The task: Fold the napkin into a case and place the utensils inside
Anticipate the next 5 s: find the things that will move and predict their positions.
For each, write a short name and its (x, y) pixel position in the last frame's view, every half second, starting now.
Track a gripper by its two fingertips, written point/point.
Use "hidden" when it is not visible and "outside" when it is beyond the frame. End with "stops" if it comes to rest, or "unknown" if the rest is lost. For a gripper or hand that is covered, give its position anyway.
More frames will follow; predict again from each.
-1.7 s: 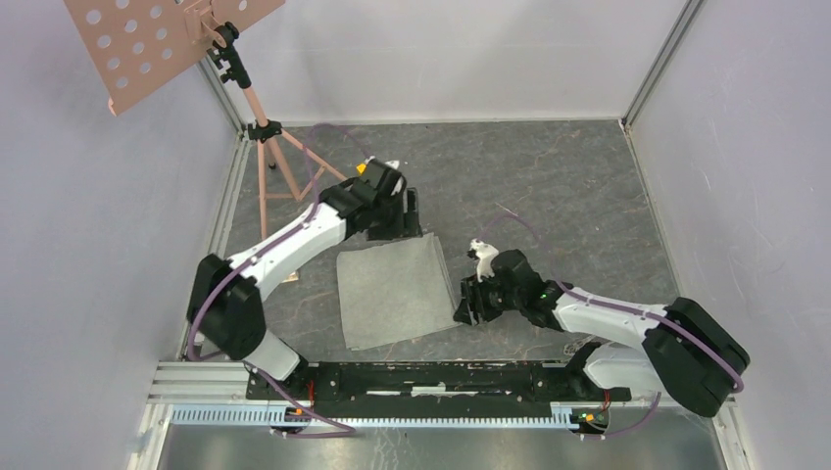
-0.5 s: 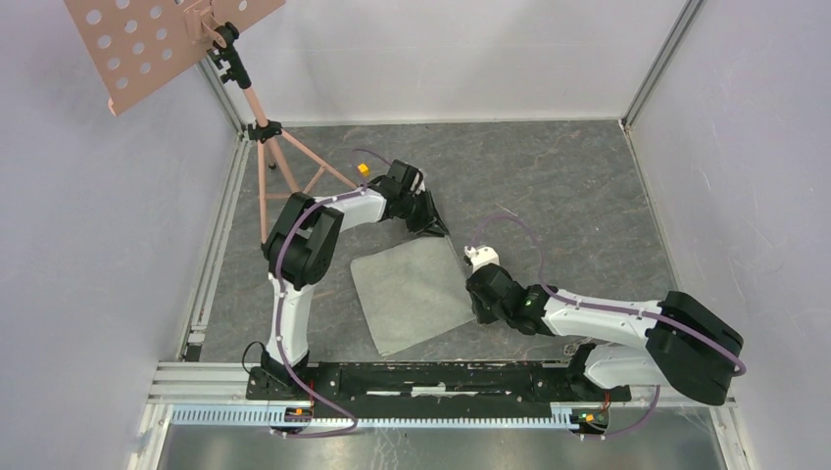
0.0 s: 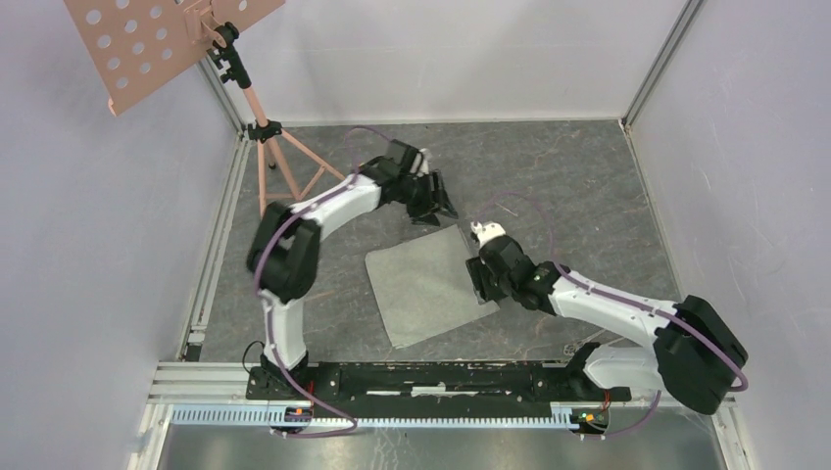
grey cloth napkin: (431, 284) (432, 284) (432, 284) (432, 284) (432, 284) (432, 284) (432, 284) (432, 284) (441, 278) (443, 277) (449, 278)
robot's left gripper: (440, 223)/(456, 216) (389, 246)/(394, 243) (376, 259)/(377, 259) (371, 263)/(372, 262) (317, 236)/(336, 225) (294, 237)/(315, 225) (295, 238)/(315, 227) (312, 245)/(337, 232) (367, 283)/(385, 261) (376, 274)/(383, 266) (398, 253)/(399, 252)
robot's right gripper: (476, 289)/(494, 281) (450, 230)/(464, 225) (456, 234)/(465, 230) (458, 230)/(477, 220) (398, 305)/(422, 288) (389, 338)/(406, 326) (396, 339)/(409, 329) (410, 330)/(410, 330) (424, 316)/(424, 316) (434, 317)/(434, 317) (444, 321)/(444, 321)

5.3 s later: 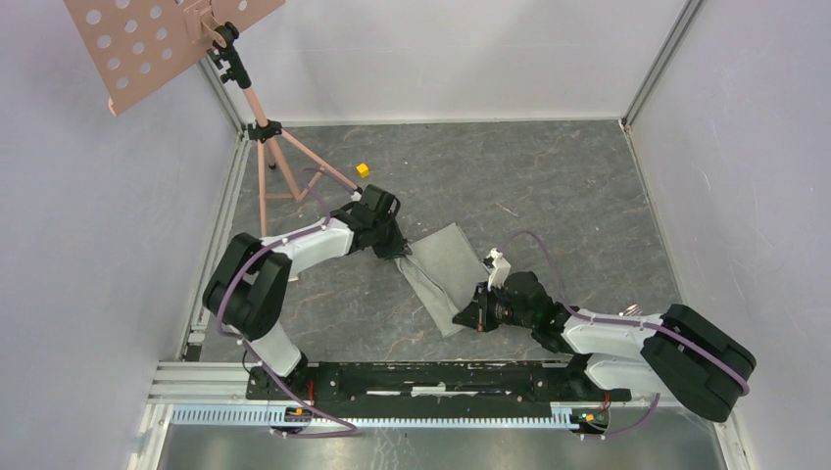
robot's left gripper: (409, 252)/(409, 252) (419, 250)/(419, 250) (427, 249)/(427, 249) (428, 253)/(428, 253) (430, 253)/(431, 253) (423, 240)/(434, 235) (423, 245)/(423, 245) stops
robot's right gripper: (454, 320)/(454, 320) (460, 319)/(460, 319) (461, 322)/(461, 322) (451, 309)/(469, 299) (461, 306)/(462, 305) (466, 306)/(466, 306) (466, 306)/(466, 306) (467, 307)/(468, 307) (430, 275)/(441, 269) (416, 289)/(423, 284) (446, 326)/(451, 321)

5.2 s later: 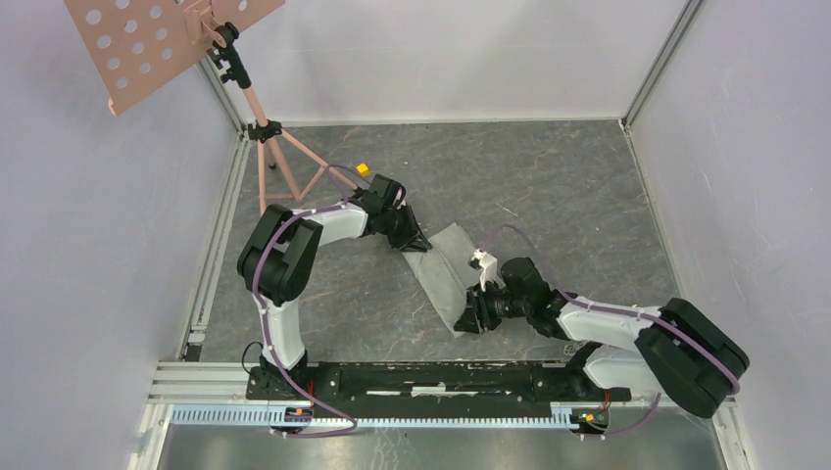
robot's left gripper: (427, 249)/(430, 247) (431, 237)/(434, 235) (438, 245)/(439, 245) (427, 236)/(431, 233) (419, 249)/(419, 248) (409, 246)/(424, 235) (413, 272)/(431, 260) (420, 238)/(442, 227) (416, 274)/(444, 277) (458, 311)/(480, 320) (457, 318)/(473, 325)
robot's right gripper: (454, 326)/(461, 320) (465, 309)/(471, 306) (466, 309)/(468, 307) (455, 300)/(463, 296) (419, 275)/(424, 273) (463, 260)/(478, 253) (491, 279)/(501, 277) (461, 308)/(474, 304) (507, 271)/(533, 268) (516, 279)/(539, 279) (511, 281)/(533, 281)

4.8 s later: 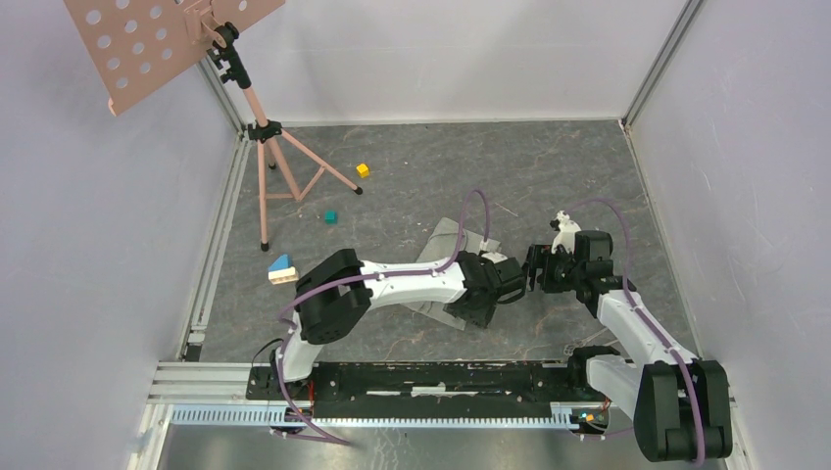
grey cloth napkin: (447, 273) (447, 272) (446, 271) (445, 271) (448, 274) (454, 281) (462, 279) (464, 278) (462, 279) (456, 280) (453, 279)
robot's left gripper: (458, 315)/(477, 323) (461, 318)/(461, 318) (458, 309)/(458, 309) (457, 310)/(457, 310) (460, 312)/(460, 312) (478, 318)/(483, 320) (453, 279)/(459, 279) (455, 260)/(455, 260) (457, 260)/(457, 260) (451, 262)/(455, 261) (422, 265)/(430, 261)
robot's right gripper: (513, 279)/(535, 278) (508, 284)/(530, 283) (486, 270)/(505, 279) (480, 263)/(493, 276) (484, 263)/(490, 270) (491, 265)/(491, 265) (491, 258)/(491, 258) (489, 254)/(489, 254) (470, 251)/(470, 251) (453, 254)/(453, 254) (451, 255)/(451, 255)

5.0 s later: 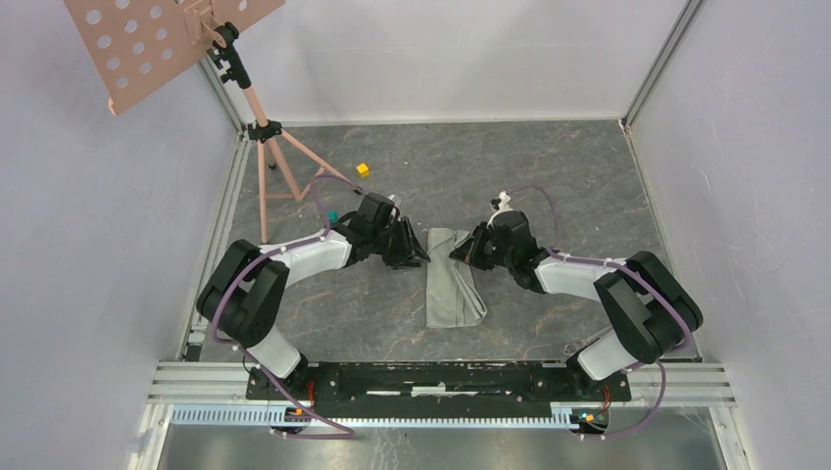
grey cloth napkin: (453, 279) (451, 279) (447, 279) (445, 279) (443, 278) (443, 278) (445, 281) (451, 288) (458, 292) stops
robot's left gripper: (422, 264)/(430, 260) (426, 274)/(427, 274) (430, 278)/(430, 278) (430, 278)/(430, 278) (424, 284)/(425, 283) (418, 284)/(433, 279) (431, 287)/(433, 286) (447, 303)/(447, 303) stops
robot's right gripper: (452, 255)/(452, 255) (444, 258)/(444, 258) (434, 260)/(434, 260) (431, 258)/(431, 258) (431, 258)/(431, 258) (431, 257)/(431, 257) (425, 256)/(437, 259) (440, 276)/(458, 269) (443, 265)/(457, 261) (436, 259)/(451, 255) (434, 259)/(450, 253)

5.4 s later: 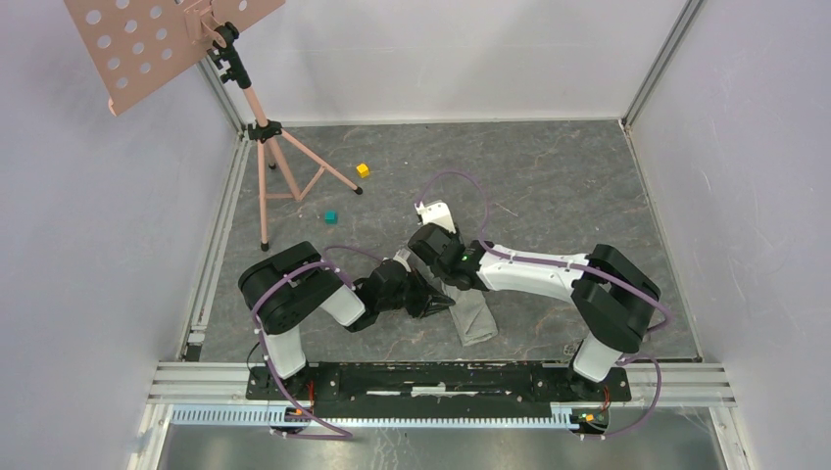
robot's left gripper: (453, 302)/(453, 302) (453, 302)/(453, 302) (452, 303)/(453, 301) (415, 282)/(429, 272) (428, 255)/(441, 253) (440, 261)/(449, 262) (439, 261)/(446, 263) (441, 257)/(441, 257) (435, 261)/(435, 261) stops
robot's right gripper: (437, 259)/(452, 254) (436, 260)/(451, 255) (445, 256)/(445, 256) (454, 254)/(454, 254) (452, 253)/(452, 253) (453, 254)/(453, 254) (452, 254)/(452, 254) (450, 255)/(450, 255) (443, 263)/(444, 263) stops

